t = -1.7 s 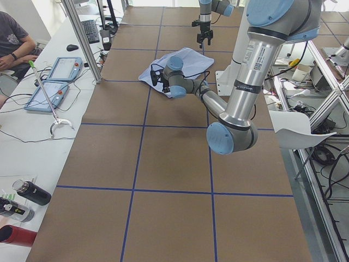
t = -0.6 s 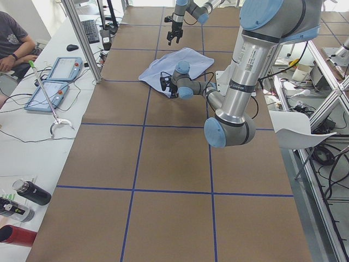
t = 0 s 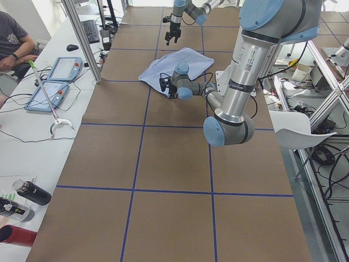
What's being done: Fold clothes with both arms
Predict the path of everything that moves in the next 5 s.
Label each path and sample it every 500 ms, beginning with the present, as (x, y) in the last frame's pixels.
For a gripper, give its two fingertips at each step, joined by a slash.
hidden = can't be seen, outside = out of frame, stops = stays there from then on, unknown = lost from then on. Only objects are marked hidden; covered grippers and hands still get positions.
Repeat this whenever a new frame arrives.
light blue shirt: (177, 71) (174, 72) (166, 79) (159, 85) stops
robot's left gripper: (170, 98)/(169, 94) (164, 95)/(164, 94) (138, 101)/(138, 101) (120, 96)/(120, 96) (124, 94)/(126, 87) (134, 92)/(136, 84) stops
robot's right gripper: (168, 46)/(176, 44) (168, 46)/(175, 44) (168, 46)/(175, 44) (168, 47)/(175, 45) (176, 58)/(183, 56) (187, 68)/(195, 67) (186, 71)/(194, 70) stops

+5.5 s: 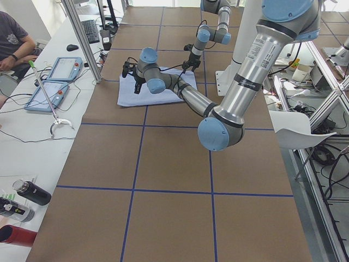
light blue shirt: (157, 87) (158, 86) (160, 86) (161, 85) (163, 84) stops
robot's left gripper: (136, 93)/(137, 85) (136, 93)/(137, 85) (139, 92)/(140, 84) (163, 84)/(162, 76) (189, 90)/(186, 83) (201, 97)/(197, 91) (203, 100)/(199, 94) (204, 102)/(200, 96) (202, 99)/(202, 98) (204, 87)/(204, 87) (194, 73)/(194, 73)
robot's right gripper: (185, 74)/(192, 73) (186, 75)/(188, 75) (186, 72)/(186, 72) (192, 70)/(192, 70) (195, 71)/(195, 71) (195, 71)/(195, 71) (195, 71)/(195, 71) (195, 70)/(195, 70) (195, 70)/(195, 70) (195, 66)/(195, 66) (188, 56)/(189, 56)

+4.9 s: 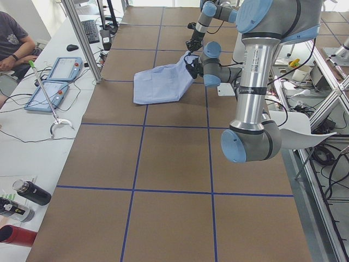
light blue shirt: (164, 82) (160, 83) (156, 84) (152, 85) (151, 85) stops
robot's left gripper: (197, 74)/(197, 74) (170, 71)/(170, 71) (155, 79)/(155, 79) (144, 89)/(144, 89) (138, 96)/(138, 96) (131, 101)/(129, 96) (131, 98)/(129, 92) (142, 103)/(142, 96) (145, 120)/(149, 113) (141, 140)/(152, 128) (148, 149)/(158, 135)
robot's right gripper: (190, 57)/(190, 57) (170, 54)/(171, 54) (151, 61)/(152, 61) (144, 67)/(144, 67) (141, 72)/(141, 72) (130, 69)/(138, 69) (128, 64)/(138, 63) (133, 49)/(141, 46) (146, 29)/(151, 25) (163, 18)/(164, 13) (171, 11)/(171, 7)

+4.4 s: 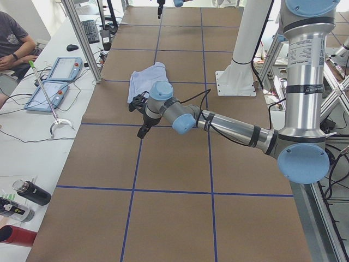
robot's left gripper: (142, 136)/(151, 124) (145, 148)/(155, 134) (152, 150)/(161, 135) (152, 149)/(162, 134) (152, 152)/(161, 136) (154, 169)/(161, 152) (156, 174)/(162, 157) (157, 172)/(162, 153) (151, 170)/(158, 152) stops
robot's right gripper: (159, 20)/(161, 15) (169, 13)/(169, 8) (175, 8)/(174, 3) (178, 6)/(177, 1) (178, 6)/(177, 2) (179, 7)/(178, 3) (180, 7)/(179, 3) (179, 7)/(178, 3) (178, 6)/(177, 2) stops

